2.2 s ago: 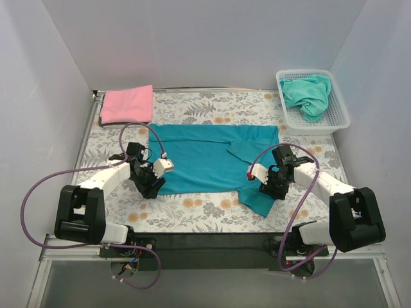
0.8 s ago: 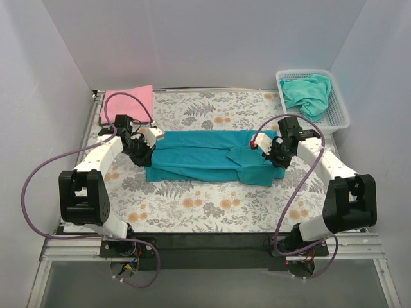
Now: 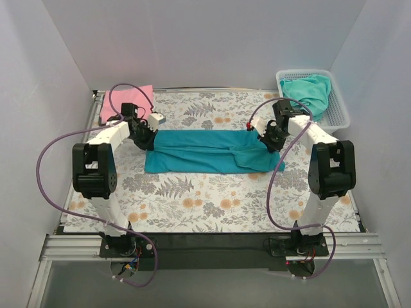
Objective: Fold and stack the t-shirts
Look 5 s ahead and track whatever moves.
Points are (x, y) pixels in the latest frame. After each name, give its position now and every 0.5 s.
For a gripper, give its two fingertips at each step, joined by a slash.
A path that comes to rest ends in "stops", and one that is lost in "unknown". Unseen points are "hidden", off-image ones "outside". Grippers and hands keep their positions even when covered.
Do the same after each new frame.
robot's left gripper: (152, 148)/(154, 149) (150, 137)/(156, 141) (151, 135)/(158, 139) (151, 138)/(158, 141) (151, 139)/(158, 142) (151, 137)/(158, 140) (151, 137)/(158, 140) (154, 135)/(160, 137) (173, 139)/(177, 140) (170, 143)/(175, 144) (168, 139)/(174, 141)
robot's right gripper: (270, 151)/(270, 150) (269, 149)/(273, 141) (263, 166)/(267, 158) (265, 174)/(268, 166) (266, 165)/(267, 163) (261, 136)/(262, 135) (262, 131)/(263, 130) (260, 133)/(264, 127) (241, 143)/(242, 142) (235, 147)/(236, 146) (234, 147)/(237, 145)

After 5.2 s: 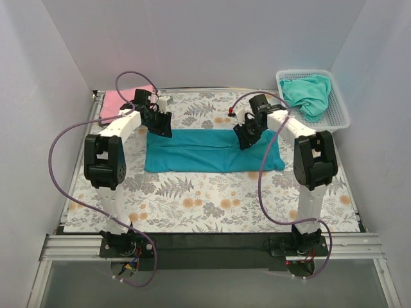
teal t-shirt: (214, 151) (206, 158) (202, 161) (201, 157) (200, 161) (204, 165) (207, 162) (208, 157) (209, 154) stops
robot's left gripper: (166, 135)/(172, 136) (159, 149)/(162, 150) (153, 179)/(156, 182) (169, 152)/(172, 154) (167, 166)/(169, 169) (178, 181)/(179, 184) (182, 168)/(185, 172) (187, 175)/(189, 180) (193, 168)/(196, 171) (192, 164)/(195, 168) (189, 195)/(191, 200)
robot's right gripper: (241, 149)/(245, 145) (260, 161)/(264, 158) (251, 130)/(253, 126) (248, 129)/(251, 125) (249, 132)/(252, 130) (241, 118)/(244, 116) (234, 124)/(237, 121) (227, 133)/(229, 131) (225, 120)/(231, 115) (228, 122)/(236, 114) (228, 166)/(232, 161)

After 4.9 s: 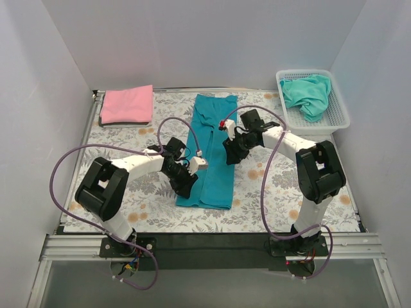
teal t-shirt: (210, 153) (211, 154) (212, 155) (213, 155) (213, 155) (213, 150) (213, 142) (214, 138) (214, 134) stops
robot's left gripper: (187, 193)/(189, 198) (189, 196)/(191, 204) (185, 203)/(186, 217) (187, 206)/(186, 217) (188, 208)/(188, 210) (187, 196)/(188, 198) (186, 165)/(187, 167) (189, 142)/(189, 144) (189, 133)/(190, 134) (187, 126)/(190, 132) (186, 128)/(190, 132)
robot's right gripper: (227, 163)/(231, 158) (241, 177)/(244, 166) (237, 213)/(233, 199) (234, 213)/(231, 204) (233, 209)/(233, 208) (233, 198)/(232, 196) (233, 168)/(233, 167) (233, 145)/(233, 144) (231, 133)/(231, 132) (234, 136)/(236, 126) (228, 132)/(231, 127)

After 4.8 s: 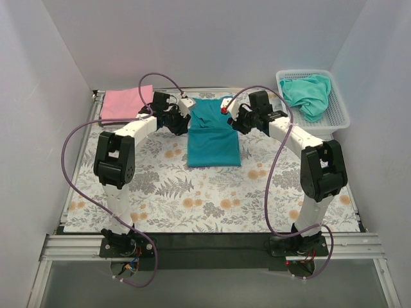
robot's left gripper: (185, 127)/(189, 132) (186, 138)/(190, 141) (184, 161)/(191, 161) (186, 159)/(193, 159) (187, 161)/(192, 161) (189, 163)/(190, 163) (185, 165)/(191, 165) (182, 162)/(189, 163) stops
robot's right gripper: (232, 129)/(235, 123) (230, 145)/(234, 139) (238, 160)/(244, 156) (239, 163)/(243, 161) (238, 164)/(240, 164) (240, 168)/(240, 168) (241, 173)/(243, 172) (237, 159)/(240, 158) (235, 160)/(238, 159) (234, 160)/(237, 159) (235, 162)/(236, 162)

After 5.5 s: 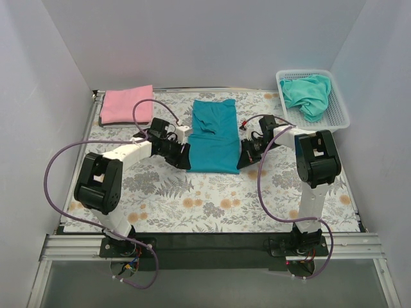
teal t-shirt: (214, 137) (214, 137) (214, 137) (214, 137) (215, 136) (215, 136) (214, 144) (211, 167) (207, 177) (206, 175) (206, 170)
robot's left gripper: (185, 164)/(191, 168) (198, 166)/(200, 176) (196, 167)/(198, 176) (190, 172)/(191, 182) (196, 169)/(196, 179) (198, 168)/(199, 174) (197, 177)/(197, 180) (195, 206)/(194, 208) (190, 213)/(189, 215) (184, 191)/(184, 193) (182, 168)/(182, 169)
robot's right gripper: (237, 167)/(238, 167) (238, 153)/(242, 152) (231, 158)/(234, 155) (237, 170)/(242, 156) (239, 177)/(240, 163) (239, 168)/(239, 167) (237, 172)/(237, 171) (237, 201)/(236, 200) (234, 203)/(234, 202) (233, 191)/(232, 190) (230, 169)/(230, 167)

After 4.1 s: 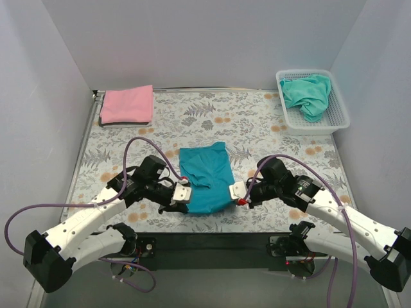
teal t-shirt: (206, 178) (206, 174) (206, 168) (205, 160) (205, 154) (206, 156) (206, 166) (207, 175) (208, 181) stops
robot's left gripper: (188, 210)/(188, 213) (183, 185)/(183, 187) (182, 162)/(182, 164) (182, 141)/(182, 142) (180, 140)/(183, 144) (186, 132)/(191, 139) (192, 153)/(196, 160) (196, 175)/(197, 184) (203, 156)/(205, 164) (207, 156)/(208, 163) (209, 163)/(209, 168)
robot's right gripper: (233, 200)/(232, 199) (232, 184)/(232, 182) (229, 162)/(229, 161) (222, 135)/(222, 134) (221, 140)/(222, 129) (217, 125)/(220, 116) (218, 155)/(220, 150) (224, 166)/(225, 160) (215, 145)/(216, 143) (212, 157)/(214, 155) (213, 159)/(214, 157)

